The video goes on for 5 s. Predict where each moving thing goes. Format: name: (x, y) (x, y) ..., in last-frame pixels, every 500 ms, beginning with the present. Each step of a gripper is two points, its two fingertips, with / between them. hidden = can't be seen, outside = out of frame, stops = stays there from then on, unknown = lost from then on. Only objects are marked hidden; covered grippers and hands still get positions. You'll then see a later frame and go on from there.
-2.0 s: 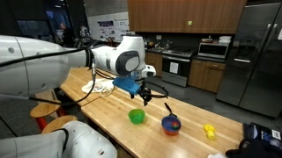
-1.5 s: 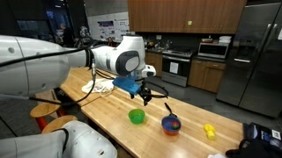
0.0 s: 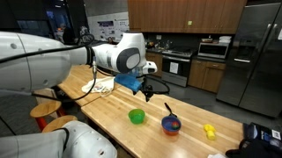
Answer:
gripper: (147, 101)/(136, 95) (153, 90)/(142, 84) (149, 91)/(139, 86) (151, 93)/(141, 89) (157, 94)/(148, 89) (161, 95)/(152, 90) (165, 96)/(156, 90) (179, 97)/(169, 90) (177, 94)/(168, 88) (172, 95)/(163, 90) (172, 95)/(163, 89)

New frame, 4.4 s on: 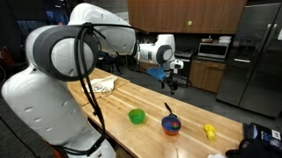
gripper: (172, 95)/(163, 89) (172, 95)/(163, 89) (172, 96)/(163, 90) (174, 100)/(165, 94) (166, 96)/(158, 90) (164, 94)/(156, 89) (164, 94)/(156, 89) (164, 94)/(157, 90) (166, 95)/(158, 90) (173, 100)/(165, 94) (177, 103)/(168, 97)

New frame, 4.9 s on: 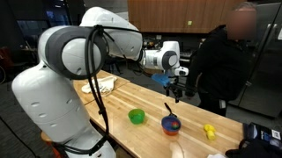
gripper: (177, 103)/(168, 97) (178, 103)/(169, 97) (179, 104)/(170, 98) (178, 105)/(169, 98) (178, 109)/(171, 103) (181, 109)/(174, 104) (181, 109)/(175, 104) (181, 109)/(174, 104) (187, 116)/(179, 111) (192, 124)/(182, 118) (192, 124)/(182, 118)

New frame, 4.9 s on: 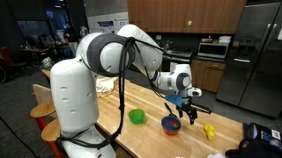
gripper: (192, 124)/(182, 118) (192, 124)/(182, 118) (192, 124)/(181, 118) (191, 124)/(181, 118) (191, 124)/(181, 118) (189, 124)/(179, 118) (188, 126)/(177, 120) (187, 127)/(176, 121) (185, 127)/(174, 122) (183, 128)/(172, 122) (181, 131)/(170, 125)

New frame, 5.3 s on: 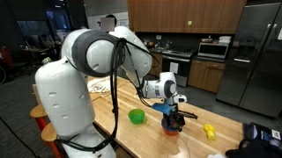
toy strawberry: (175, 125) (175, 125) (174, 125) (173, 124) (173, 124) (171, 124) (171, 125) stops
gripper: (180, 131)/(170, 126) (180, 126)/(170, 121) (181, 122)/(172, 117) (182, 122)/(173, 117) (182, 122)/(173, 117) (183, 125)/(173, 121) (182, 128)/(172, 123) stops

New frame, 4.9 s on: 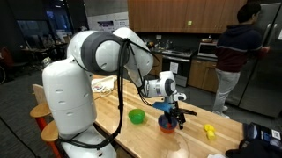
gripper: (181, 129)/(171, 124) (181, 128)/(170, 123) (178, 125)/(167, 121) (175, 127)/(165, 123) (172, 128)/(162, 124) (171, 123)/(161, 119) (171, 120)/(161, 115) (172, 122)/(162, 118) (173, 124)/(163, 119) (174, 124)/(164, 120) (173, 125)/(163, 121)

